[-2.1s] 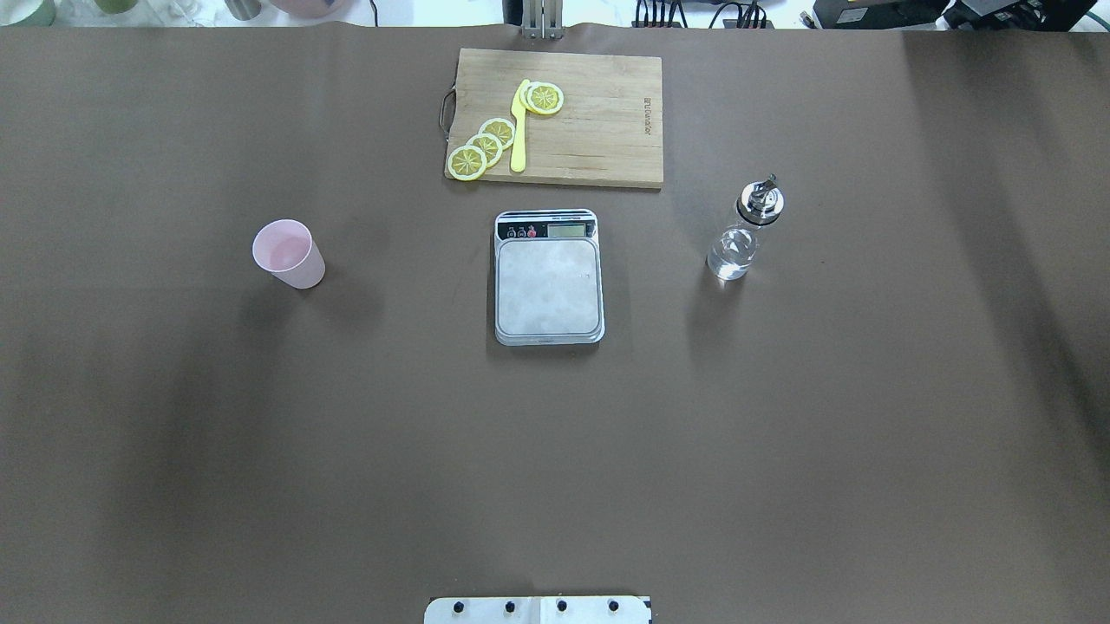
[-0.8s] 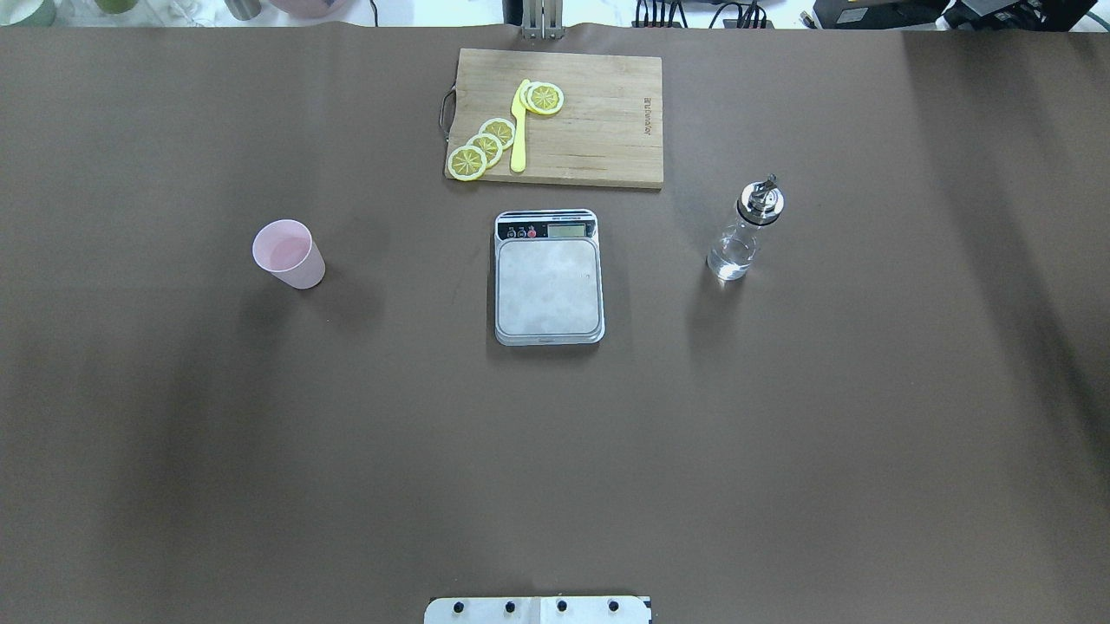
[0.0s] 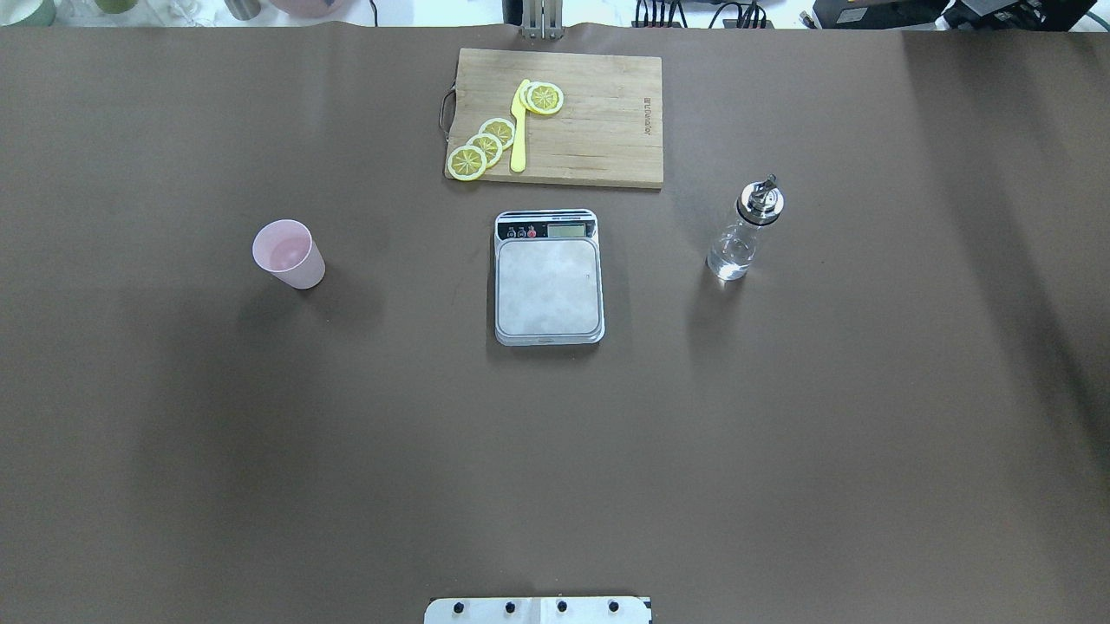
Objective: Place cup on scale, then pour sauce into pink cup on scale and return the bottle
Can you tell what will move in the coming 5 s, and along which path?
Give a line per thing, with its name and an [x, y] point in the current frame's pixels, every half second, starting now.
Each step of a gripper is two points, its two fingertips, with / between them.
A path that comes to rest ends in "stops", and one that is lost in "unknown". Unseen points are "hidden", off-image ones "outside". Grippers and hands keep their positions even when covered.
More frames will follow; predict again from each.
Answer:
pink plastic cup: [290, 255] [290, 255] [290, 255] [290, 255] [290, 255] [291, 254] [322, 228] [427, 200] [527, 225] [544, 253] [547, 265]
robot's left gripper: outside [23, 128]/[101, 141] [179, 213]/[250, 212] [205, 225]/[266, 224] [222, 234]/[279, 232] [253, 251]/[278, 250] [287, 229]/[289, 228] [402, 200]/[404, 199] [502, 230]/[503, 229] [517, 262]/[519, 261] [517, 265]/[533, 260]

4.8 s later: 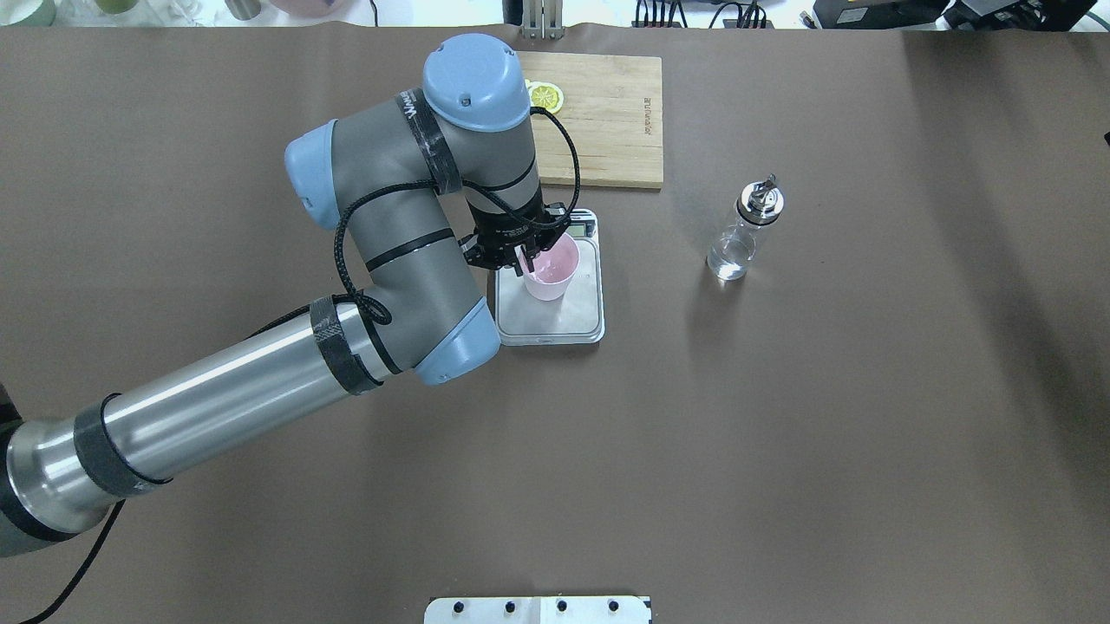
robot's left gripper: [520, 267]/[523, 265] [479, 254]/[532, 232] [332, 208]/[405, 187] [224, 177]/[304, 164] [182, 182]/[263, 174] [163, 182]/[244, 176] stops
robot's right gripper: outside outside [1021, 67]/[1093, 50] [901, 112]/[976, 93] [817, 220]/[894, 205] [780, 286]/[850, 270] [754, 286]/[819, 270] [733, 274]/[796, 260] [714, 260]/[774, 246] [710, 242]/[772, 228] [708, 229]/[769, 216]

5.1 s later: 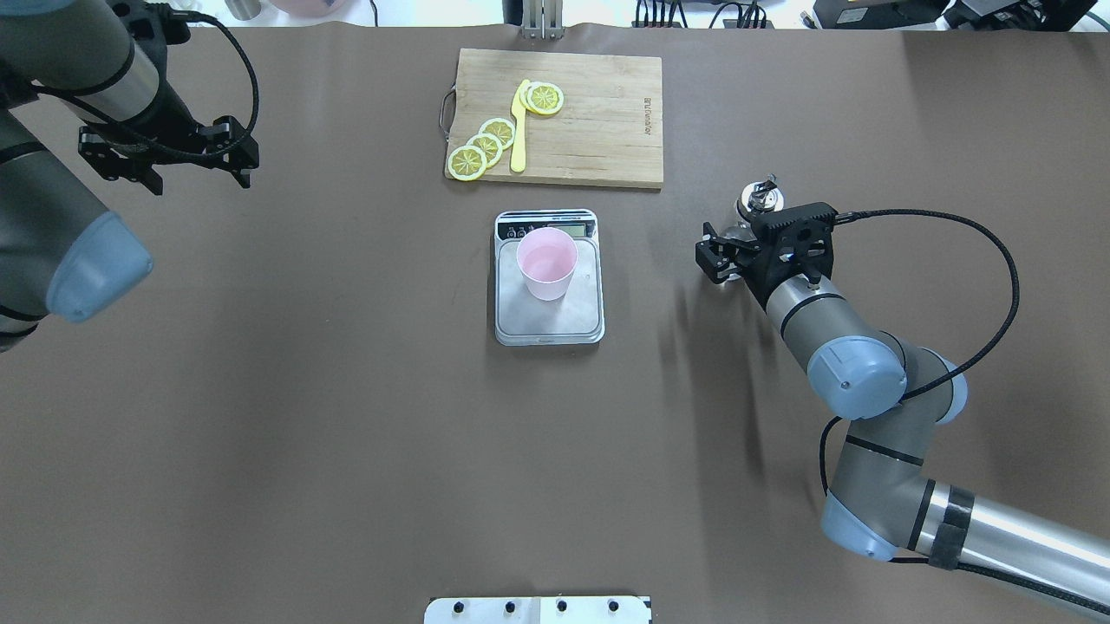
clear glass bottle with metal spout: [744, 232] [739, 216] [734, 200] [728, 184] [705, 187] [696, 198] [689, 202] [681, 199] [676, 200] [675, 207] [700, 207]
robot's right gripper: [707, 228]/[768, 215] [706, 221]/[761, 210] [704, 199]/[747, 186] [709, 175]/[751, 149] [677, 191]/[710, 159] [682, 197]/[698, 163] [672, 201]/[674, 175] [669, 202]/[667, 179] [668, 192]/[667, 168] [661, 195]/[672, 168] [659, 206]/[691, 180]

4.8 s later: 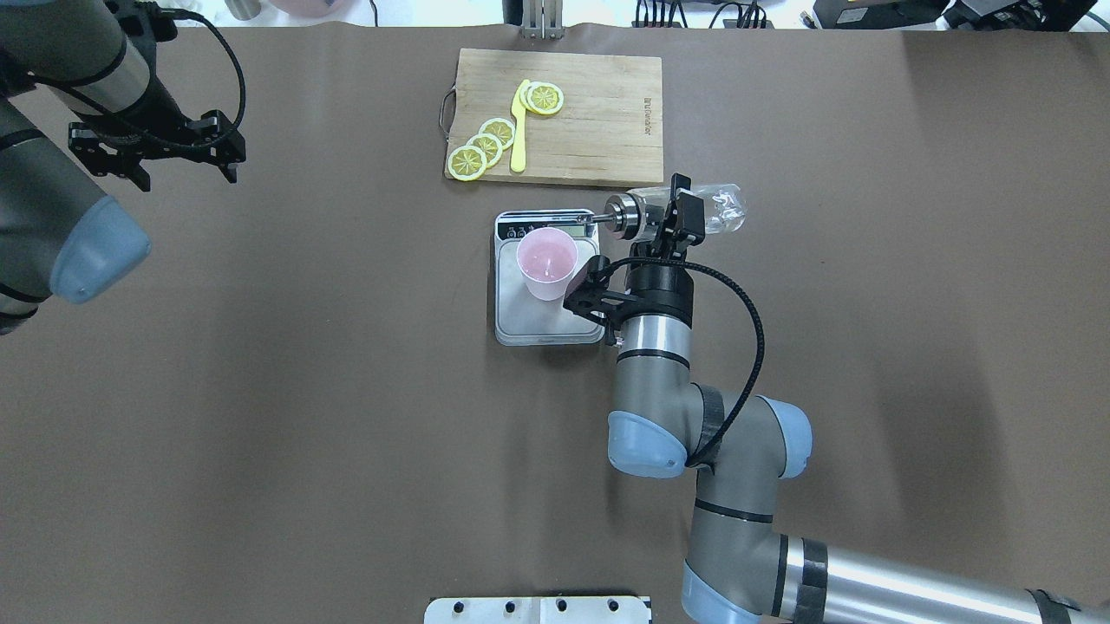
clear glass bottle with metal spout: [675, 211] [737, 201] [801, 202] [834, 215] [838, 220] [841, 225] [842, 229] stops
robot's right gripper: [656, 205]/[679, 178] [700, 196]/[744, 171] [784, 194]/[834, 183] [805, 202]/[850, 199] [810, 207]/[854, 204] [815, 211]/[859, 208] [813, 211]/[857, 207] [819, 221]/[883, 214] [819, 230]/[883, 223] [853, 259]/[919, 250] [900, 267]/[969, 256]

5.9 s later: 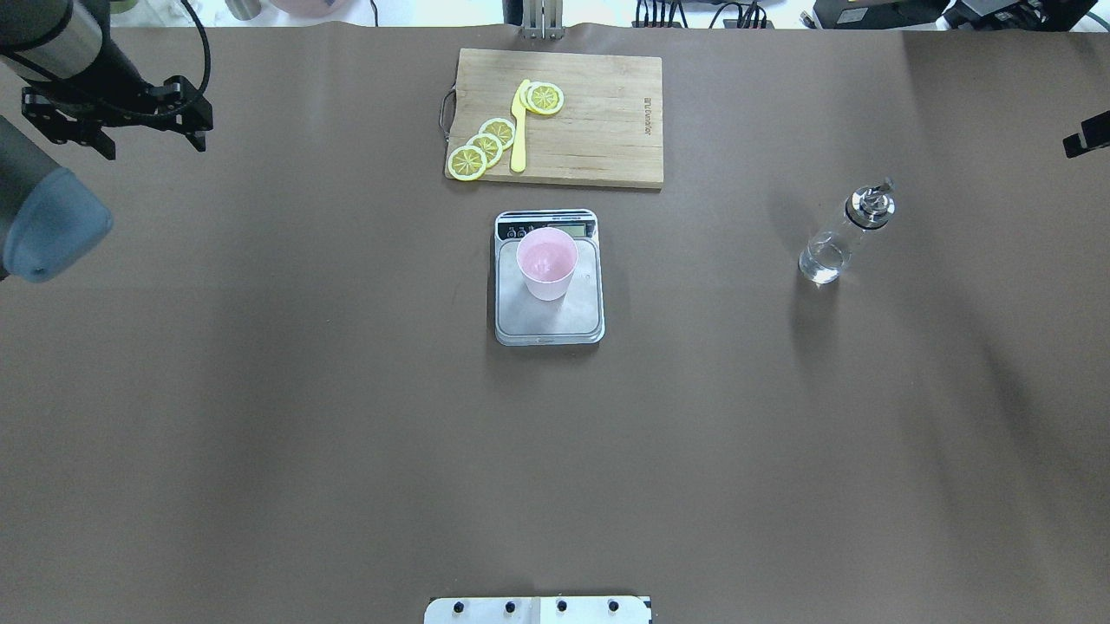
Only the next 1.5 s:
robot's left gripper: [109, 148]/[193, 142] outside/[7, 79] outside outside
robot's right gripper: [1068, 152]/outside outside outside outside

